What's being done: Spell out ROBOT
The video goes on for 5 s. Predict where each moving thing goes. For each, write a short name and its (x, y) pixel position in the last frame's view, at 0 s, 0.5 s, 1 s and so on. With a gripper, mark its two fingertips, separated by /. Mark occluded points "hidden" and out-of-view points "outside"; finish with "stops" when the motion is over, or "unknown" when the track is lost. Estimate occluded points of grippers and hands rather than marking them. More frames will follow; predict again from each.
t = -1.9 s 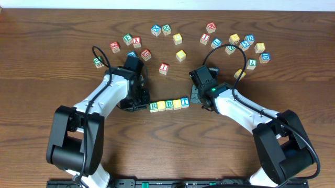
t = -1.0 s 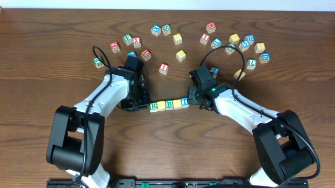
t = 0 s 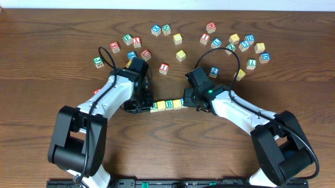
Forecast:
robot's left gripper: (144, 110)/(148, 110) (144, 110)/(148, 110) (144, 110)/(149, 109) (144, 109)/(149, 109) (144, 109)/(149, 108) (144, 108)/(149, 107) (144, 108)/(149, 107) (138, 108)/(150, 106) (137, 108)/(151, 106) (142, 107)/(149, 107) (145, 107)/(146, 107)

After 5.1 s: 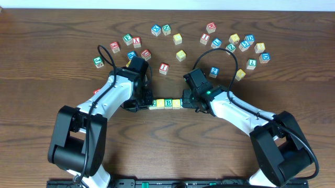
robot's left gripper: (145, 107)/(146, 107) (145, 107)/(146, 107) (145, 107)/(146, 107) (143, 107)/(144, 107) (127, 103)/(128, 103) (115, 101)/(116, 101) (114, 101)/(115, 101) (114, 103)/(115, 103) (113, 105)/(114, 105) stops
robot's right gripper: (189, 100)/(189, 100) (189, 100)/(189, 100) (190, 100)/(190, 100) (196, 99)/(196, 99) (204, 91)/(204, 91) (205, 87)/(205, 87) (209, 85)/(209, 85) (209, 95)/(209, 95) (201, 105)/(201, 105) (194, 108)/(194, 108) (190, 104)/(190, 104)

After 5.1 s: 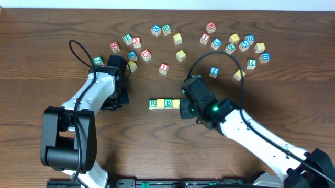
robot's right gripper: (186, 105)/(186, 105) (186, 112)/(186, 112) (181, 113)/(181, 113) (180, 113)/(180, 113) (180, 114)/(180, 114) (179, 115)/(179, 115) (179, 114)/(179, 114) stops

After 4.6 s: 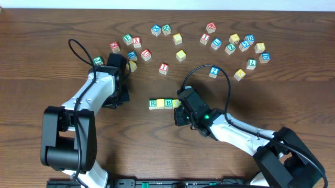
robot's left gripper: (114, 103)/(115, 103) (114, 103)/(115, 103) (114, 103)/(115, 103) (114, 103)/(115, 103) (114, 103)/(115, 103) (114, 104)/(115, 104) (114, 104)/(115, 104) (114, 104)/(115, 104) (114, 104)/(115, 104) (114, 103)/(115, 102) (115, 94)/(116, 94)
robot's right gripper: (178, 112)/(178, 112) (178, 112)/(178, 112) (178, 112)/(178, 112) (178, 111)/(178, 111) (178, 112)/(178, 112) (177, 116)/(177, 116) (183, 121)/(183, 121) (189, 121)/(189, 121) (195, 115)/(195, 115) (207, 89)/(207, 89) (215, 70)/(215, 70)

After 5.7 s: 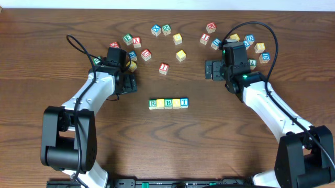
robot's left gripper: (107, 90)/(129, 87) (107, 90)/(129, 87) (107, 90)/(129, 87) (106, 90)/(129, 87) (106, 84)/(129, 80) (101, 52)/(127, 47) (107, 74)/(133, 76) (113, 90)/(138, 97) (114, 103)/(138, 111) (115, 110)/(138, 117) (112, 111)/(136, 118)

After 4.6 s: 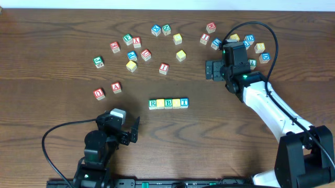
robot's left gripper: (115, 110)/(138, 118) (111, 111)/(135, 118) (104, 106)/(130, 113) (101, 104)/(128, 111) stops
robot's right gripper: (209, 65)/(233, 64) (209, 65)/(233, 64) (209, 65)/(233, 64) (209, 65)/(233, 64) (209, 65)/(233, 64) (209, 65)/(233, 64) (214, 49)/(241, 49) (237, 81)/(265, 82) (235, 94)/(262, 95) (236, 102)/(263, 103) (234, 110)/(261, 108)

